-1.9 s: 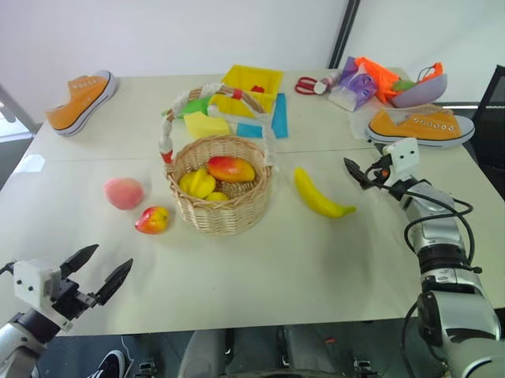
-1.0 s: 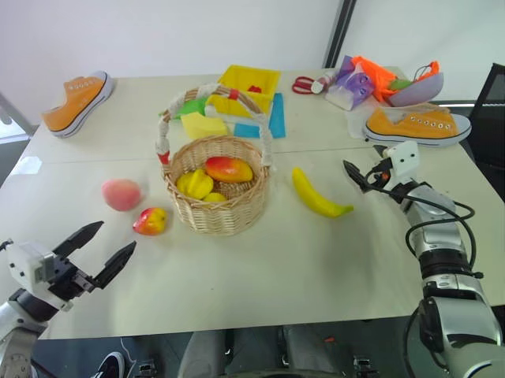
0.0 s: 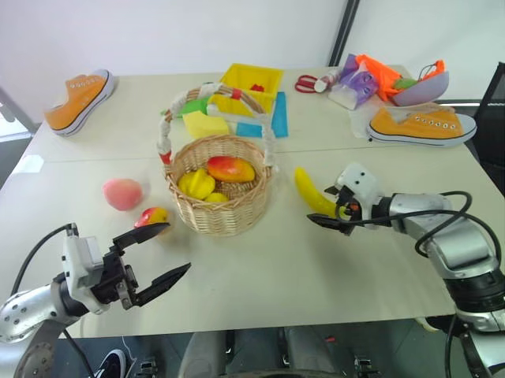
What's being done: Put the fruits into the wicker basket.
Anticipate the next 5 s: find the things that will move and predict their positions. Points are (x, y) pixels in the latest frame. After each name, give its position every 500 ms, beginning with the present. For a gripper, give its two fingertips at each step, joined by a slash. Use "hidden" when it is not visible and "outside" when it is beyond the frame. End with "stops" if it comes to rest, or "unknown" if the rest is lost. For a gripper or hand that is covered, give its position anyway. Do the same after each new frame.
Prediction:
yellow banana: (316, 198) (318, 197) (282, 186) (246, 174) (213, 164) (217, 167) (209, 171) (209, 171) (212, 171) (215, 171) (217, 171)
red and yellow pear: (152, 220) (152, 220) (152, 220) (152, 220) (152, 220) (146, 224) (146, 224) (146, 224) (162, 197) (179, 169) (197, 143)
wicker basket: (219, 173) (219, 173) (219, 173) (219, 173) (215, 172) (204, 169) (208, 169) (208, 169) (210, 169) stops
red and orange mango: (230, 169) (230, 169) (230, 169) (230, 169) (228, 168) (219, 165) (223, 164) (223, 164) (225, 163) stops
yellow starfruit: (196, 183) (196, 183) (196, 183) (196, 183) (194, 183) (184, 182) (186, 181) (186, 181) (189, 181) stops
yellow lemon: (216, 200) (216, 200) (216, 200) (216, 200) (215, 199) (205, 197) (208, 196) (208, 196) (211, 195) stops
left gripper: (170, 224)/(191, 263) (174, 223)/(197, 261) (157, 219)/(182, 254) (140, 216)/(167, 247) (125, 213)/(155, 240) (130, 215)/(161, 240) (118, 208)/(151, 228) (124, 201)/(156, 221) (144, 179)/(174, 197) (165, 157)/(191, 173) (179, 133)/(206, 147)
right gripper: (307, 216)/(324, 190) (312, 207)/(326, 193) (280, 201)/(294, 185) (247, 196)/(263, 178) (216, 190)/(232, 169) (207, 183)/(223, 158) (241, 193)/(249, 151) (290, 254)/(287, 207) (289, 237)/(290, 191) (287, 219)/(293, 175) (285, 207)/(294, 164)

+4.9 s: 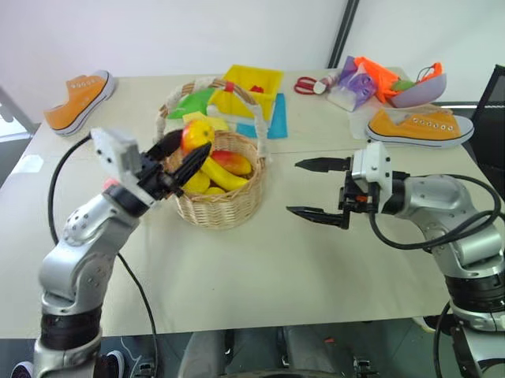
red and yellow pear: (196, 137) (200, 166) (203, 178) stops
pink peach: (123, 194) (123, 194) (123, 194) (123, 194) (124, 190) (115, 189) (168, 155) (208, 139) (219, 149) (230, 159) (235, 163)
left gripper: (184, 130)/(211, 143) (158, 147)/(188, 167) (116, 169)/(150, 180) (93, 181)/(127, 183) (100, 186)/(132, 185) (98, 189)/(127, 191) (149, 154)/(178, 161) (185, 133)/(219, 144) (187, 135)/(220, 146) (189, 137)/(220, 148) (174, 161)/(200, 187)
right gripper: (286, 208)/(294, 165) (285, 206)/(293, 163) (275, 211)/(281, 167) (268, 213)/(274, 169) (267, 211)/(275, 166) (269, 209)/(277, 164) (273, 201)/(283, 157) (278, 195)/(289, 153) (277, 193)/(289, 152) (276, 191)/(289, 150) (267, 158)/(289, 128)

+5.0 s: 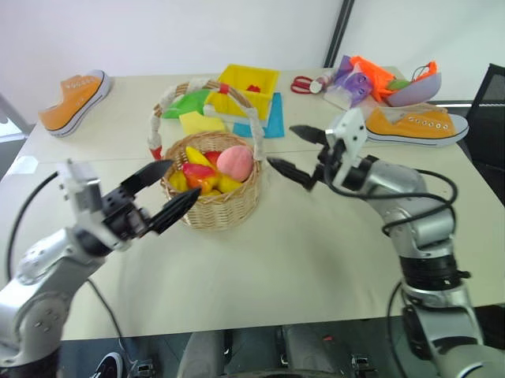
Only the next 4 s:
yellow banana: (213, 171) (212, 171) (236, 155) (320, 152) (376, 157) (383, 158) (386, 161) (388, 162) (390, 164)
red and yellow pear: (200, 178) (200, 178) (227, 164) (315, 165) (372, 169) (374, 169) (372, 172) (374, 173) (376, 175)
pink peach: (235, 163) (235, 163) (262, 158) (351, 166) (409, 177) (415, 176) (413, 179) (412, 186) (410, 193)
wicker basket: (211, 169) (208, 169) (237, 157) (330, 155) (389, 161) (392, 161) (390, 164) (389, 168) (389, 172)
red and orange mango: (226, 164) (225, 164) (251, 152) (337, 150) (394, 159) (403, 156) (406, 158) (407, 166) (408, 174)
yellow starfruit: (186, 182) (185, 182) (212, 166) (298, 159) (355, 161) (357, 162) (356, 164) (359, 164) (363, 163)
yellow lemon: (211, 195) (210, 196) (238, 180) (326, 180) (382, 186) (386, 186) (385, 188) hidden hidden
left gripper: (174, 161)/(200, 187) (139, 172)/(168, 199) (139, 172)/(167, 198) (185, 167)/(207, 195) (215, 168)/(231, 197) (212, 171)/(228, 199) (205, 173)/(222, 199) (201, 173)/(220, 198) (198, 172)/(218, 198)
right gripper: (267, 158)/(289, 128) (245, 147)/(266, 126) (273, 129)/(289, 121) (379, 133)/(392, 132) (435, 148)/(448, 150) (426, 113)/(473, 108) (396, 93)/(461, 77) (383, 88)/(449, 58) (369, 83)/(438, 39)

